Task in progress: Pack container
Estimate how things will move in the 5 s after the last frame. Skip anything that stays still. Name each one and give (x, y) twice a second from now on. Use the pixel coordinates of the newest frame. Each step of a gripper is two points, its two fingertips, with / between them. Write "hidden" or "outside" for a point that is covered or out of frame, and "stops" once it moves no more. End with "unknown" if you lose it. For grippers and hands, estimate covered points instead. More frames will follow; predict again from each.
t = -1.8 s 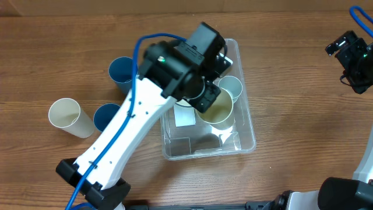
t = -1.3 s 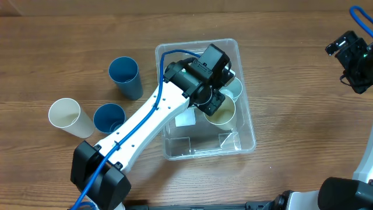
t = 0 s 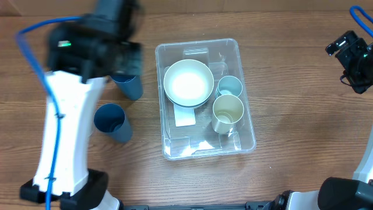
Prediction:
cream cup: (71, 118) (71, 118) (69, 117) (103, 64) (176, 80) (224, 103) (228, 110) stops
dark blue cup: (126, 78) (126, 78) (126, 78) (126, 78) (126, 78) (126, 78) (126, 78) (126, 78) (126, 78) (132, 75) (156, 91)
left gripper: (141, 51)/(140, 70) (68, 95)/(58, 109) (61, 110)/(54, 122) (91, 64)/(84, 70) (170, 80)/(163, 78) (226, 100)/(219, 93) (211, 69)/(199, 86) (101, 29)/(105, 51) (120, 63)/(113, 68) (126, 63)/(119, 67) (151, 82)/(144, 84)

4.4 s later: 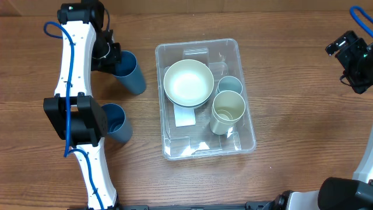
dark blue cup: (128, 72) (151, 87) (175, 103) (191, 115) (194, 116) stops
dark blue cup: (113, 122) (113, 122) (113, 122) (113, 122) (113, 122) (113, 122) (113, 122) (131, 114) (153, 104) (181, 101) (186, 102)
left gripper: (121, 59)/(114, 64) (146, 78)/(139, 80) (171, 97)/(164, 96) (189, 111)/(180, 109) (193, 113)/(183, 115) (176, 84)/(167, 105) (108, 90)/(110, 110) (111, 95)/(113, 109) (136, 98)/(132, 106) (168, 104)/(161, 105) (180, 103)/(173, 101)

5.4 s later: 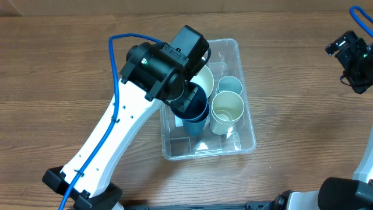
dark blue cup: (189, 103) (194, 110) stops
left gripper: (190, 101)/(182, 98) (197, 86)/(185, 105) (107, 37)/(112, 59) (70, 32)/(81, 54) (71, 32)/(82, 54) (71, 32)/(82, 54) (71, 32)/(82, 54) (71, 32)/(82, 54) (67, 28)/(78, 49) (65, 57)/(89, 66) (69, 103)/(109, 97)
right gripper: (340, 61)/(357, 91) (340, 61)/(357, 91) (340, 61)/(357, 91) (332, 63)/(352, 91) (313, 75)/(339, 99) (295, 100)/(328, 117) (278, 125)/(317, 136) (270, 135)/(308, 144) (268, 138)/(305, 146) stops

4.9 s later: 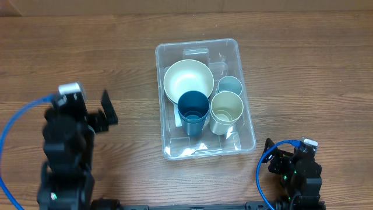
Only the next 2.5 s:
left gripper: (65, 96)/(105, 90) (80, 121)/(117, 116) (87, 132)/(122, 127) stops

